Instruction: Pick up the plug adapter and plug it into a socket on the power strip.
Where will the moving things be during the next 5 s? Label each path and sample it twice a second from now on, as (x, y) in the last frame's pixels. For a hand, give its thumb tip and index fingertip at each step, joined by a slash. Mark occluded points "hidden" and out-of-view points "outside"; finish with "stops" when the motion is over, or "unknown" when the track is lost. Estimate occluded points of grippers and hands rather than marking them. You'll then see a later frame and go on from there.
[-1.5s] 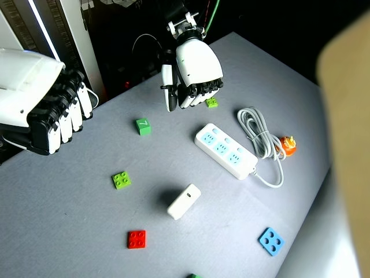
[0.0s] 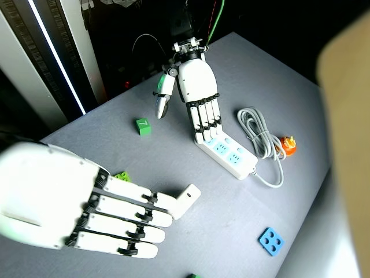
white plug adapter: (184, 202) (184, 202) (184, 202) (184, 202) (184, 202) (184, 202) (185, 202) (185, 203) (184, 204) (176, 187) (203, 171)
left robot hand: (119, 194)/(178, 204) (138, 197)/(193, 214) (157, 200)/(207, 224) (171, 197)/(210, 211) (176, 197)/(218, 209) (176, 197)/(213, 210) (178, 198)/(206, 209) (179, 199)/(200, 208) (178, 199)/(193, 207) (170, 182)/(187, 189) (195, 166)/(214, 169)

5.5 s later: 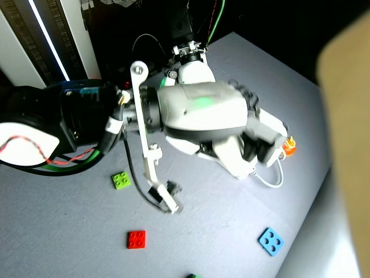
white plug adapter: (228, 151) (219, 161) (231, 167) (238, 168) (237, 161) (237, 159) (235, 156) (235, 155) (236, 155) (237, 157) (237, 159)
left robot hand: (215, 150)/(240, 146) (209, 156)/(230, 158) (223, 161)/(241, 166) (231, 161)/(248, 168) (231, 154)/(246, 162) (231, 153)/(246, 160) (229, 150)/(244, 158) (229, 148)/(244, 156) (230, 149)/(245, 157) (231, 151)/(246, 158) (230, 153)/(246, 161)

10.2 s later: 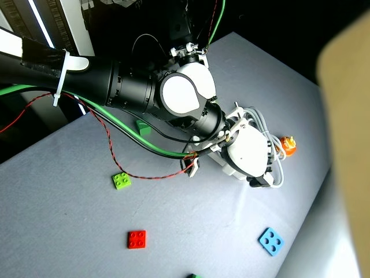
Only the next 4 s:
left robot hand: (230, 150)/(251, 160) (224, 149)/(254, 161) (220, 149)/(260, 161) (215, 146)/(265, 158) (204, 139)/(254, 149) (187, 126)/(237, 137) (166, 114)/(214, 129) (140, 122)/(185, 141) (128, 138)/(153, 148)
right robot hand: (160, 119)/(197, 144) (159, 119)/(196, 144) (157, 119)/(193, 145) (160, 116)/(196, 144) (173, 107)/(217, 139) (186, 99)/(234, 136) (196, 91)/(245, 133) (195, 93)/(235, 122) (202, 98)/(223, 103)

